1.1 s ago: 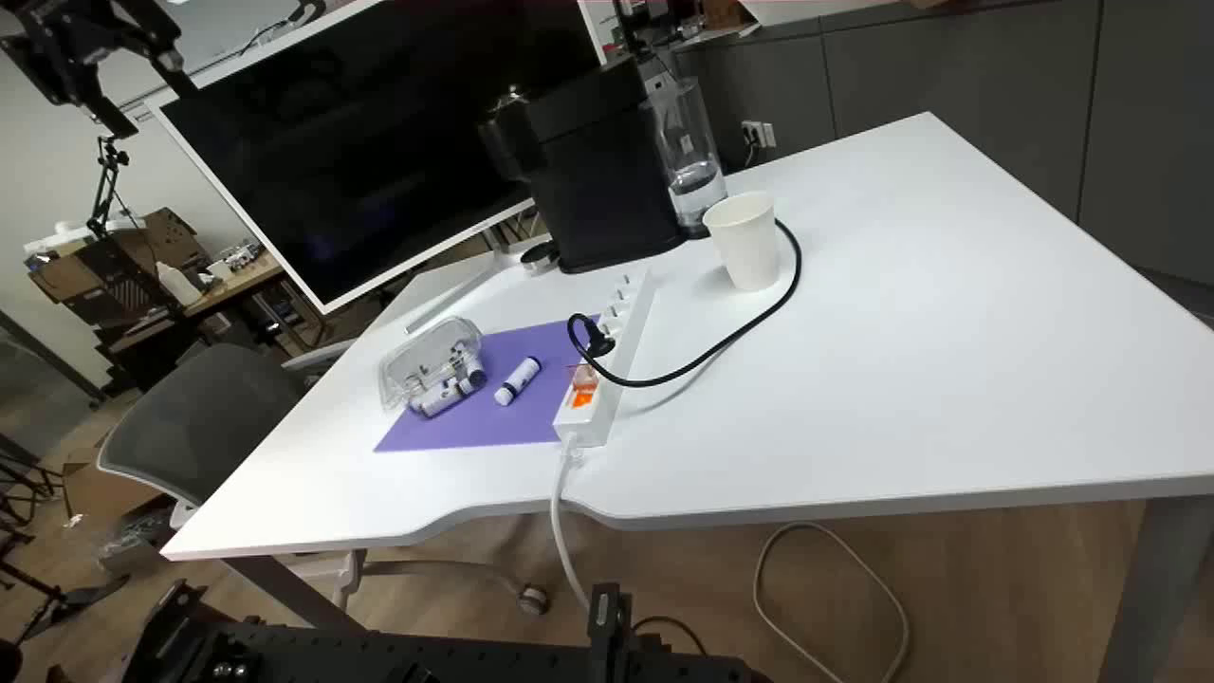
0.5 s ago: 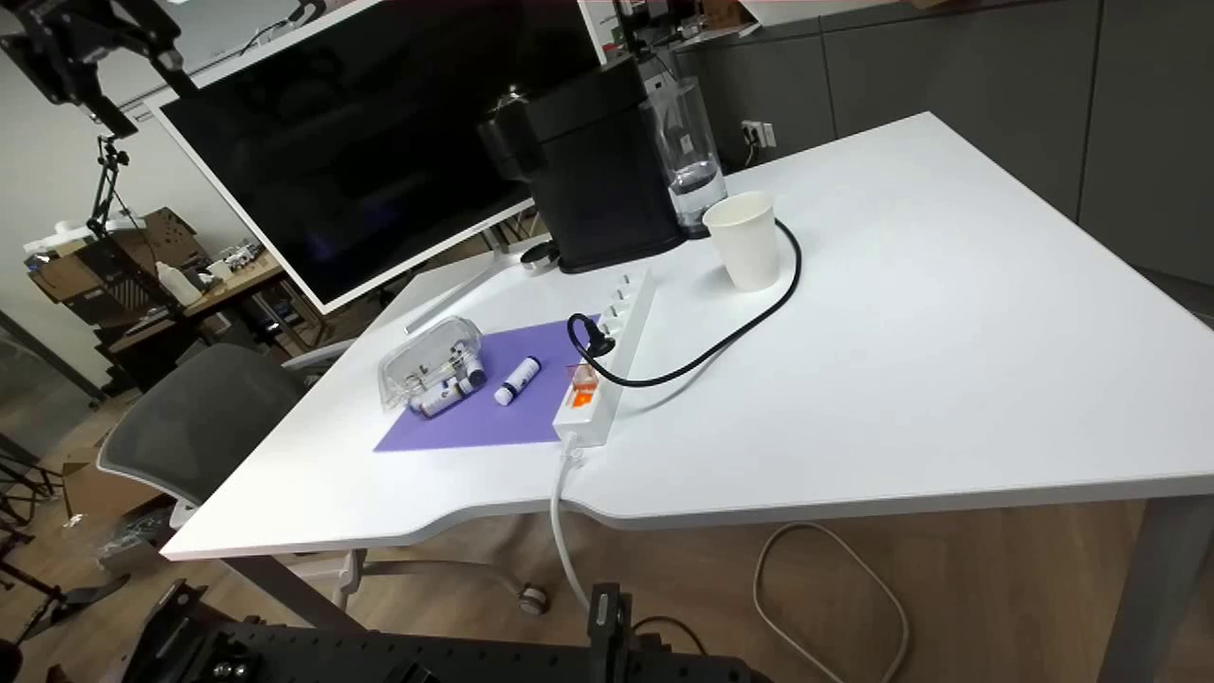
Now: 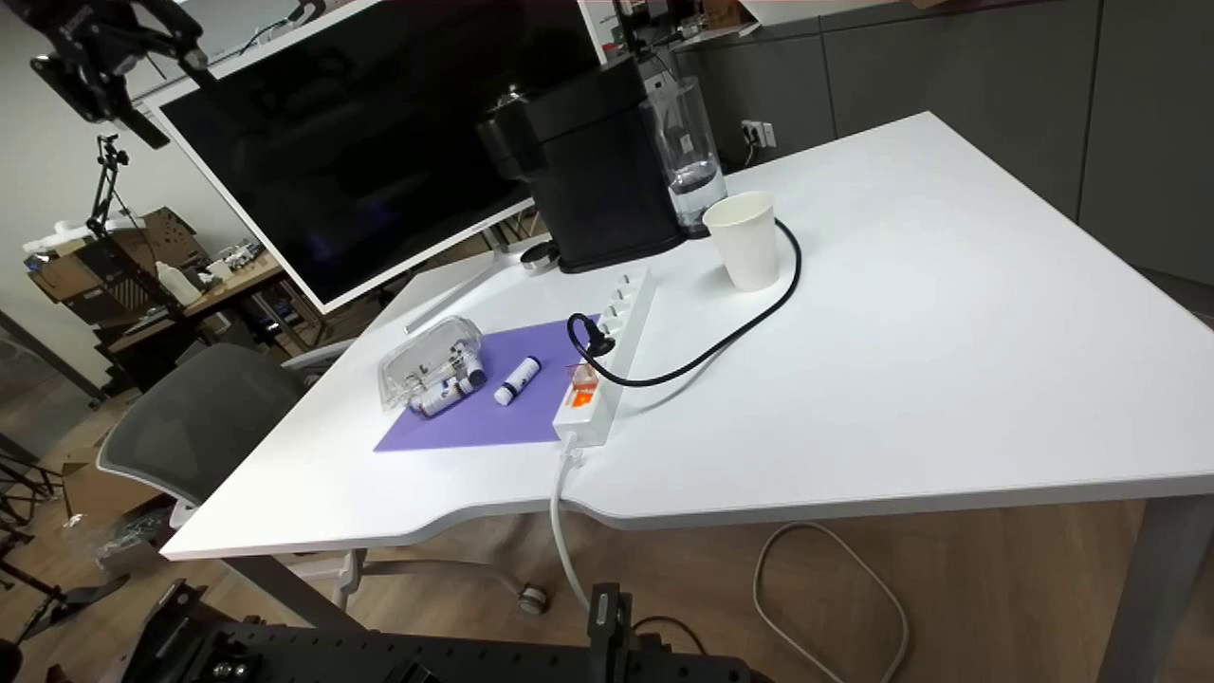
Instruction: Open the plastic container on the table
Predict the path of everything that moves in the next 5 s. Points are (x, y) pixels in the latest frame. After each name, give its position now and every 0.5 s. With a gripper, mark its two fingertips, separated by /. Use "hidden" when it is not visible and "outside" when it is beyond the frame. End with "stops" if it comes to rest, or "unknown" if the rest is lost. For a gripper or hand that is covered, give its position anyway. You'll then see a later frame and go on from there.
black robot gripper: (163, 144)/(212, 85) (252, 231)/(294, 157) (289, 309)/(329, 234) (305, 339)/(347, 260) (323, 380)/(373, 313) (340, 398)/(389, 334) (356, 406)/(399, 341) (366, 417)/(408, 351) (379, 415)/(417, 350) (386, 410)/(420, 346) (391, 403)/(421, 338)

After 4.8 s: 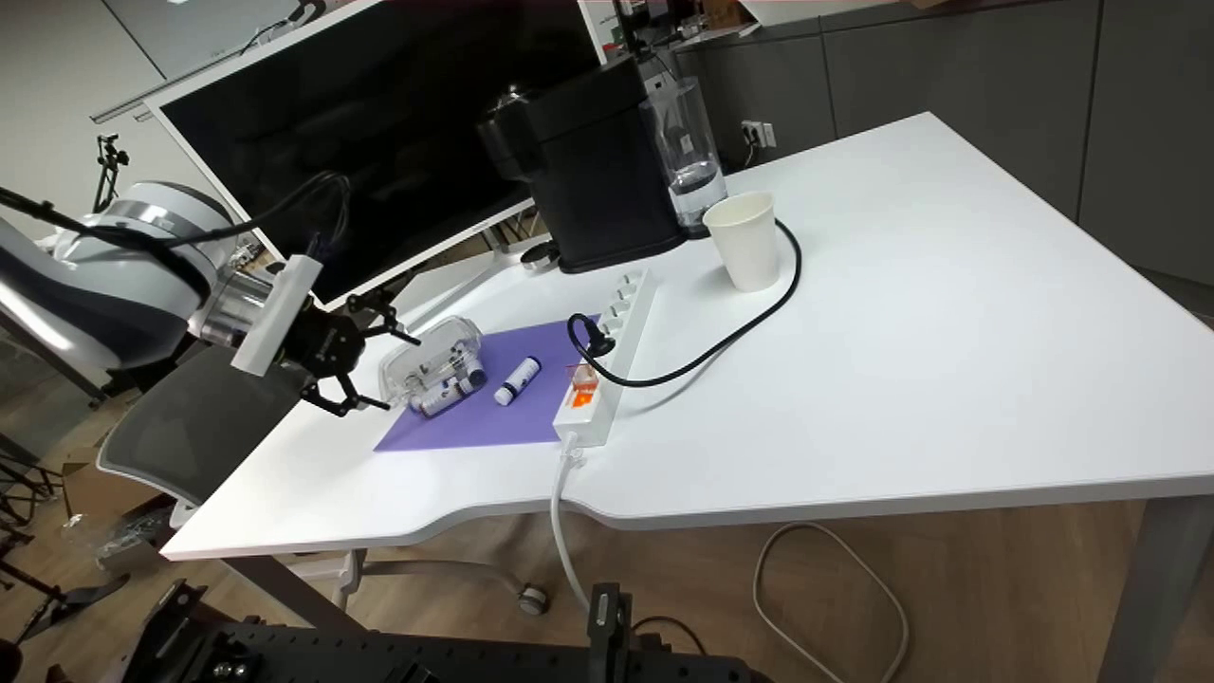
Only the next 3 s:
clear plastic container: (431, 366) (431, 365) (429, 359) (432, 351) (462, 347) (478, 347) (478, 347)
black robot gripper: (389, 408)/(421, 343) (394, 395)/(421, 331) (406, 361)/(429, 298) (418, 304)/(433, 239) (416, 244)/(425, 172) (406, 225)/(420, 147) (351, 266)/(404, 188)

